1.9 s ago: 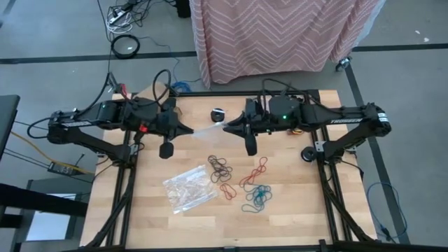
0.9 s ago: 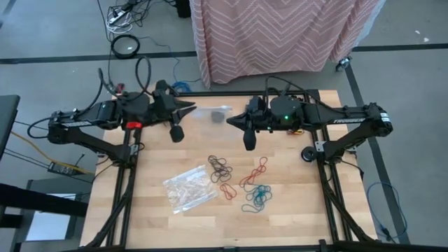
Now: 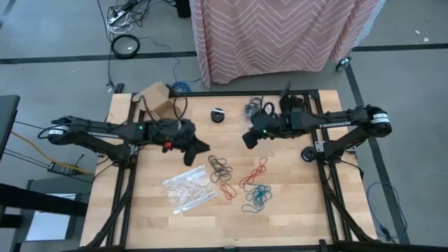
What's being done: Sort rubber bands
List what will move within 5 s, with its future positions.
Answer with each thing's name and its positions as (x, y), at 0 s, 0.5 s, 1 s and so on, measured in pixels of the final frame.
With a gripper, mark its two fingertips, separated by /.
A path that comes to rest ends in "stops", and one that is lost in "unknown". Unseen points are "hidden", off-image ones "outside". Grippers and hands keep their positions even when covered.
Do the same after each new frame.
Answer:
small clear zip bag: hidden hidden hidden (244, 141) (234, 143) (233, 143) (233, 143) (230, 144) (228, 144) (251, 126) (255, 118)
robot's left gripper: (209, 147)/(210, 150) (208, 155)/(208, 157) (208, 156)/(209, 158) (208, 152)/(209, 154) (208, 152)/(208, 154) (209, 153)/(211, 154) (226, 138)/(227, 138) (228, 134)/(229, 134) (229, 134)/(230, 134) (224, 122)/(223, 123) (225, 131)/(225, 132)
robot's right gripper: (250, 130)/(250, 130) (238, 143)/(238, 143) (255, 127)/(255, 127) (238, 143)/(238, 143) (218, 147)/(220, 146) (225, 148)/(229, 146) (247, 132)/(250, 129) (248, 141)/(250, 137) (246, 138)/(246, 138) (249, 116)/(249, 116) (256, 103)/(256, 103)

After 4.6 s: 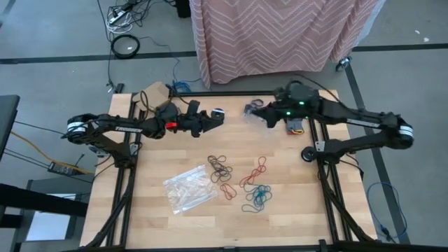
small clear zip bag: (257, 122) (254, 117) (252, 112) (255, 130) (257, 144) (257, 149) (256, 149) (255, 150) (254, 150) (252, 150) (242, 144)
robot's left gripper: (223, 123)/(223, 123) (227, 138)/(227, 139) (237, 142)/(237, 143) (247, 134)/(245, 137) (245, 147)/(241, 149) (234, 144)/(232, 145) (209, 117)/(209, 119) (205, 118)/(205, 119) stops
robot's right gripper: (252, 111)/(252, 111) (254, 103)/(254, 103) (247, 89)/(247, 89) (247, 80)/(247, 80) (257, 105)/(257, 105) (258, 122)/(258, 122) (246, 150)/(248, 146) (243, 151)/(248, 144) (246, 157)/(249, 150) (247, 155)/(248, 154) (234, 146)/(234, 146)

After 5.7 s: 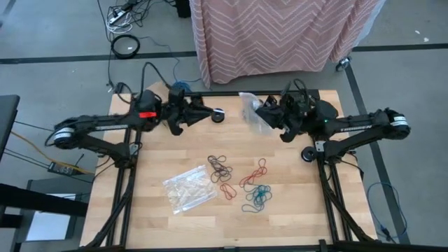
small clear zip bag: (255, 114) (250, 121) (242, 124) (234, 125) (226, 126) (223, 132) (223, 146) (223, 152) (225, 149) stops
robot's left gripper: (213, 110)/(211, 114) (222, 109)/(218, 112) (223, 113)/(220, 116) (216, 110)/(214, 112) (217, 115)/(217, 115) (206, 112)/(206, 112) (208, 133)/(208, 133) (216, 146)/(216, 146) (221, 142)/(221, 142) (227, 143)/(227, 143) (227, 143)/(227, 143)
robot's right gripper: (256, 110)/(256, 110) (253, 115)/(253, 115) (244, 115)/(244, 115) (234, 119)/(234, 119) (231, 120)/(231, 120) (227, 118)/(225, 116) (225, 134)/(224, 131) (225, 142)/(224, 138) (225, 143)/(224, 139) (225, 143)/(224, 139) (224, 140)/(224, 139)

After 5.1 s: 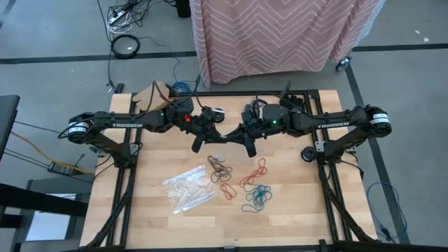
small clear zip bag: (227, 149) (226, 150) (219, 143) (211, 138) (209, 139) (211, 141) (208, 144) (212, 137) (221, 130) (222, 134) (223, 138)
robot's left gripper: (226, 142)/(226, 142) (224, 139)/(224, 139) (211, 129)/(211, 129) (201, 123)/(201, 123) (208, 133)/(208, 133) (216, 134)/(216, 134) (211, 126)/(210, 128) (208, 121)/(205, 126) (213, 122)/(210, 129) (213, 129)/(211, 138) (213, 132)/(211, 140)
robot's right gripper: (224, 139)/(224, 139) (226, 141)/(226, 141) (227, 142)/(227, 142) (227, 143)/(227, 143) (227, 140)/(227, 139) (227, 142)/(227, 142) (226, 149)/(226, 149) (230, 145)/(230, 145) (240, 132)/(240, 131) (238, 135)/(238, 135) (234, 140)/(234, 140)

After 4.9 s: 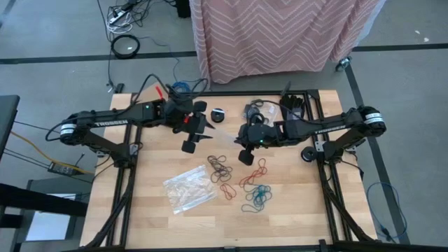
small clear zip bag: (223, 138) (223, 138) (223, 137) (221, 139) (219, 141) (217, 142) (218, 140) (218, 141) (217, 143) (216, 143) (219, 151)
robot's left gripper: (214, 129)/(212, 138) (215, 131)/(213, 138) (216, 129)/(214, 136) (215, 130)/(212, 137) (211, 131)/(209, 138) (210, 133)/(210, 133) (208, 145)/(208, 145) (213, 148)/(213, 148) (209, 153)/(209, 153) stops
robot's right gripper: (235, 141)/(235, 141) (232, 140)/(232, 140) (232, 141)/(232, 140) (232, 141)/(232, 141) (228, 142)/(228, 142) (228, 146)/(228, 146) (227, 141)/(227, 141) (223, 143)/(223, 143) (214, 145)/(214, 145) (220, 149)/(220, 147) (217, 142)/(217, 134)

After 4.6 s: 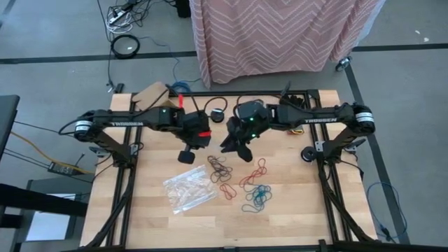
small clear zip bag: (216, 143) (220, 153) (221, 156) (221, 156) (220, 159) (216, 162) (212, 155) (212, 146) (212, 144) (212, 143) (211, 141)
robot's left gripper: (204, 147)/(204, 147) (207, 154)/(207, 154) (208, 150)/(208, 150) (209, 153)/(209, 153) (210, 148)/(210, 148) (210, 145)/(210, 145) (210, 153)/(210, 153) (209, 160)/(209, 160) (209, 154)/(209, 155) (210, 147)/(209, 153) (212, 135)/(211, 144)
robot's right gripper: (222, 152)/(221, 148) (216, 142)/(215, 134) (217, 152)/(217, 147) (216, 148)/(215, 144) (221, 150)/(221, 147) (220, 151)/(219, 151) (219, 134)/(219, 134) (221, 128)/(221, 128) (220, 129)/(220, 129) stops

